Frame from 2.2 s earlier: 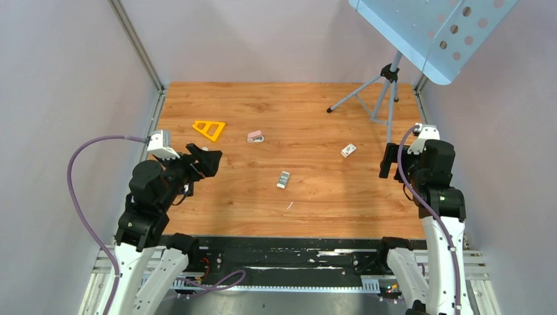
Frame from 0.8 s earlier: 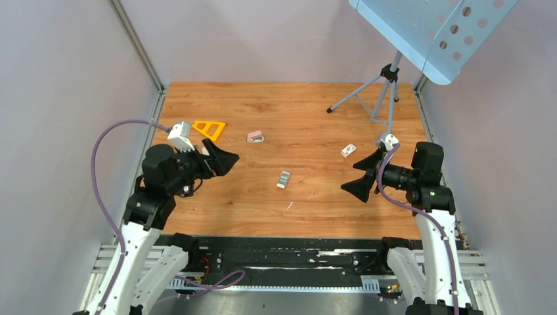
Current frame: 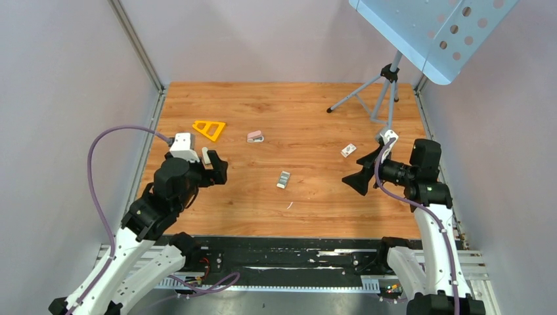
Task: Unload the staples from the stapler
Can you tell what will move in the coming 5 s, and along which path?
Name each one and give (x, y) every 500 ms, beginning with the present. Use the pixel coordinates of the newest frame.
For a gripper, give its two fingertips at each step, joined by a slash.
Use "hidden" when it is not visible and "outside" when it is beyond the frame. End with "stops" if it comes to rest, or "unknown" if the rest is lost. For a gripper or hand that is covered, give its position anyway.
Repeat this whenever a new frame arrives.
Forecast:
small pink and white stapler: (255, 137) (255, 137) (255, 137) (255, 137) hidden hidden (255, 137) (258, 139) (269, 147) (280, 155) (291, 159)
robot's left gripper: (200, 163)/(227, 162) (207, 169)/(226, 157) (197, 159)/(221, 151) (220, 148)/(240, 141) (242, 149)/(263, 145) (252, 125)/(264, 136) (254, 129)/(260, 139) (257, 134)/(260, 139) (258, 138)/(260, 140) (275, 154)/(276, 157) (293, 156)/(295, 159)
robot's right gripper: (343, 178)/(356, 161) (342, 180)/(355, 163) (341, 183)/(354, 167) (339, 179)/(353, 164) (330, 173)/(343, 164) (329, 174)/(342, 164) (329, 174)/(342, 164) (329, 174)/(342, 164) (329, 174)/(342, 163) (318, 177)/(327, 167) (313, 167)/(319, 162)

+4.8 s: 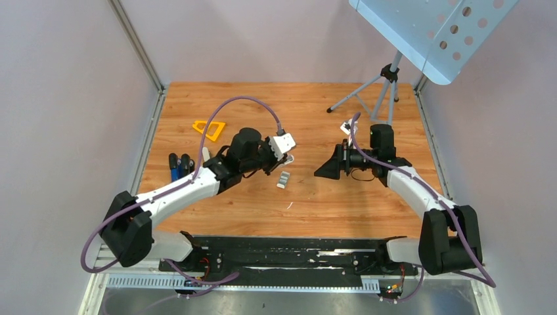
small pink and white stapler: (285, 159) (297, 159) (302, 159) (302, 157) (302, 157) (301, 157) (304, 154) (309, 142) (308, 129) (306, 123) (305, 124)
robot's left gripper: (285, 156)/(287, 159) (298, 154)/(300, 158) (299, 157)/(302, 160) (299, 155)/(301, 159) (298, 155)/(300, 159) (297, 152)/(302, 160) (279, 144)/(299, 161) (269, 152)/(279, 145) (287, 144)/(284, 132) (304, 134)/(296, 124) (307, 131)/(303, 126)
robot's right gripper: (314, 173)/(321, 167) (312, 162)/(316, 161) (310, 150)/(312, 153) (309, 153)/(310, 155) (307, 154)/(308, 155) (308, 152)/(308, 152) (310, 154)/(310, 154) (316, 141)/(316, 140) (318, 122)/(318, 121) stops

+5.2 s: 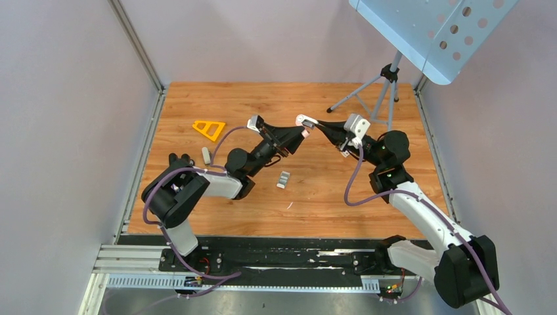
small pink and white stapler: (305, 124) (306, 125) (304, 138) (301, 157) (302, 172) (308, 175) (310, 173) stops
robot's left gripper: (307, 131)/(304, 127) (308, 131)/(306, 128) (302, 141)/(302, 140) (294, 157)/(297, 160) (301, 177)/(302, 182) (304, 176)/(305, 181) (308, 175)/(309, 180) (308, 174)/(309, 180) (306, 175)/(307, 180) (302, 175)/(304, 180) (302, 176)/(303, 181)
robot's right gripper: (315, 123)/(316, 121) (315, 123)/(316, 122) (317, 148)/(331, 126) (320, 164)/(326, 148) (316, 183)/(315, 161) (314, 187)/(311, 166) (313, 185)/(311, 170) (312, 181)/(311, 173) (313, 181)/(312, 173) (318, 177)/(317, 170) (321, 176)/(320, 168)

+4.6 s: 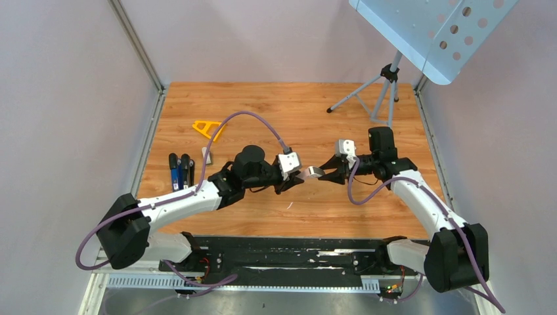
small pink and white stapler: (312, 173) (313, 173) (314, 174) (315, 173) (308, 172) (267, 153) (237, 142) (233, 134) stops
short silver strip of staples: hidden (298, 194) hidden hidden hidden (288, 189) stops
robot's left gripper: (302, 175)/(304, 180) (302, 176)/(304, 181) (304, 177)/(306, 182) (312, 177)/(313, 181) (305, 175)/(307, 179) (261, 156)/(265, 156) (233, 142)/(238, 140) (229, 133)/(234, 132) (228, 132)/(239, 129) (222, 116)/(237, 114) (195, 150)/(219, 145)
robot's right gripper: (319, 177)/(318, 169) (321, 176)/(321, 169) (322, 177)/(322, 169) (317, 181)/(317, 174) (315, 189)/(314, 169) stops

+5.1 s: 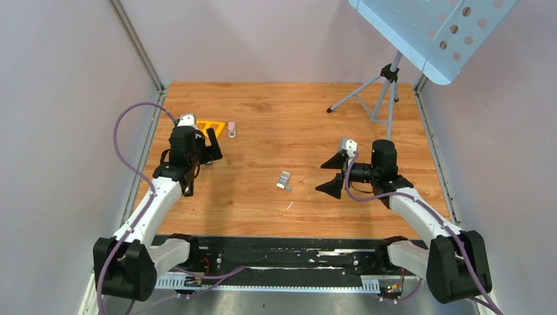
small grey-beige and white stapler: (206, 156) (206, 156) (206, 156) (207, 156) (217, 162) (244, 163) (272, 161) (293, 159) (301, 160) (308, 161) (311, 162)
robot's left gripper: (194, 153)/(218, 147) (198, 154)/(216, 148) (201, 152)/(211, 149) (204, 153)/(208, 152) (211, 155)/(215, 153) (237, 153)/(241, 154) (267, 155)/(270, 156) (288, 145)/(291, 144) (292, 154)/(294, 150) (300, 156)/(302, 153) (305, 157)/(307, 153)
robot's right gripper: (316, 187)/(321, 166) (317, 183)/(326, 165) (317, 182)/(327, 165) (317, 182)/(327, 165) (317, 183)/(326, 166) (316, 186)/(323, 168) (314, 187)/(319, 168) (313, 180)/(317, 160) (315, 180)/(322, 158) (315, 177)/(319, 160) (316, 169)/(318, 159)

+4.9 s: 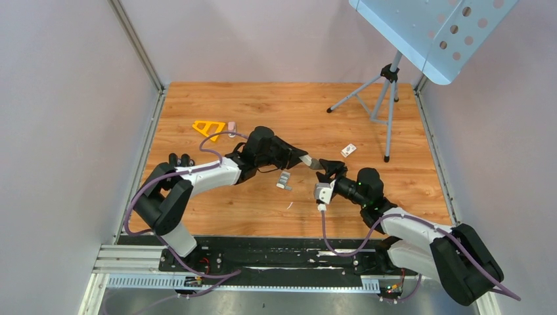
small grey-beige and white stapler: (311, 162) (311, 161) (310, 161) (311, 162) (310, 168) (302, 178) (300, 182) (300, 183) (301, 182) (302, 172) (299, 166)
robot's left gripper: (305, 157)/(307, 153) (307, 155)/(308, 151) (307, 160)/(311, 147) (285, 157)/(294, 146) (253, 145)/(272, 147) (271, 154)/(285, 165) (284, 158)/(291, 180) (294, 172)/(296, 189) (295, 187)/(295, 189) (300, 178)/(301, 182) (300, 170)/(301, 173)
robot's right gripper: (316, 172)/(318, 160) (318, 163)/(319, 156) (318, 164)/(320, 157) (318, 170)/(320, 163) (319, 175)/(321, 168) (312, 185)/(313, 179) (310, 189)/(309, 182) (309, 190)/(309, 184) (309, 190)/(308, 183) (306, 180)/(306, 174) (304, 178)/(305, 166)

